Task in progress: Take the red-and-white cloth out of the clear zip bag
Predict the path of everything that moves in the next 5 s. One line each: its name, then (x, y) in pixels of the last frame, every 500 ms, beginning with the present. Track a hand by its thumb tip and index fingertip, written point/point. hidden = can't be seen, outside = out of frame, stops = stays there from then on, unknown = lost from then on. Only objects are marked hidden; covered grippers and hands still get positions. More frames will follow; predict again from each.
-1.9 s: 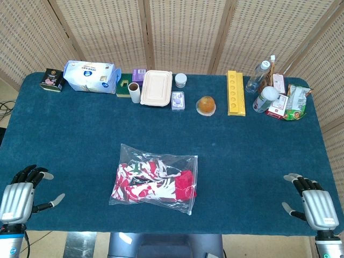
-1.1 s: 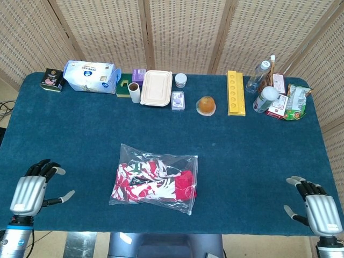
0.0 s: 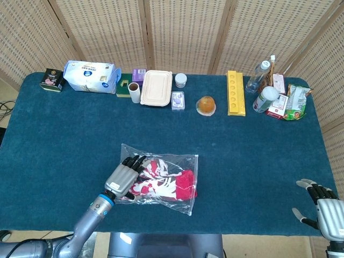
clear zip bag: (157, 179) (168, 163) (169, 163) (169, 163) (164, 164) (166, 170) (172, 159) (174, 169) (178, 170) (183, 170) (187, 171)
red-and-white cloth: (155, 182) (168, 164) (168, 164) (168, 164) (166, 165) (167, 169) (175, 157) (177, 169) (182, 170) (186, 170) (189, 171)
left robot hand: (137, 198)/(150, 161) (148, 169)/(157, 135) (152, 176)/(167, 142) (162, 179)/(183, 148) (171, 181)/(186, 156) (175, 171)/(184, 152) (171, 166)/(176, 146) (170, 179)/(179, 161) (174, 180)/(185, 162) (180, 181)/(190, 163) (183, 182)/(195, 165)
right robot hand: (293, 209)/(297, 182) (291, 208)/(295, 182) (293, 208)/(298, 182) (298, 210)/(303, 183) (298, 210)/(304, 183) (289, 206)/(292, 180) (276, 194)/(276, 167) (256, 184)/(253, 158) (236, 188)/(231, 161) (223, 189)/(218, 160) (216, 188)/(210, 158)

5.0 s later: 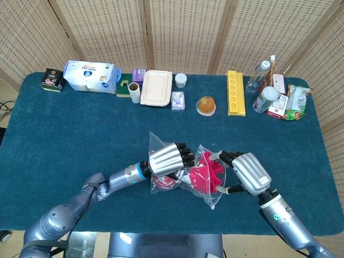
clear zip bag: (187, 171) (187, 168) (186, 164) (183, 163) (186, 164) (187, 166) (185, 166) (188, 168) stops
left robot hand: (183, 182)/(195, 165) (184, 178)/(196, 161) (183, 175)/(195, 158) (182, 174)/(193, 157) (187, 175)/(197, 157) (187, 176)/(197, 159) (185, 177)/(196, 160) (188, 178)/(199, 161) (188, 178)/(200, 159) (188, 177)/(208, 148) (185, 178)/(204, 141)
right robot hand: (216, 188)/(210, 158) (213, 188)/(207, 158) (215, 187)/(209, 159) (212, 190)/(207, 159) (211, 188)/(205, 155) (209, 181)/(205, 153) (212, 180)/(206, 154) (209, 181)/(203, 156) (210, 179)/(205, 157) (211, 178)/(208, 159) (216, 175)/(215, 158)

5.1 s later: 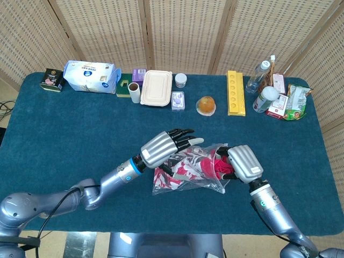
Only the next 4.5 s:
clear zip bag: (190, 169) (192, 167) (189, 168) (190, 169) (187, 168) (168, 165) (130, 168) (108, 169) (106, 169) (105, 170)
red-and-white cloth: (192, 169) (192, 168) (190, 169) (190, 169) (188, 169) (184, 168) (191, 165) (206, 165) (209, 167) (209, 170)
left robot hand: (184, 178)/(203, 140) (139, 160)/(156, 132) (141, 159)/(157, 133) (157, 154)/(168, 141) (153, 153)/(159, 145) (131, 151)/(134, 144) (92, 151)/(94, 142) (69, 151)/(68, 144) (63, 155)/(58, 125) (51, 167)/(38, 128)
right robot hand: (218, 175)/(217, 158) (223, 177)/(221, 161) (220, 178)/(219, 162) (223, 179)/(221, 163) (221, 180)/(219, 163) (222, 177)/(220, 163) (241, 170)/(239, 161) (261, 168)/(259, 160) (264, 175)/(258, 141) (273, 180)/(270, 143)

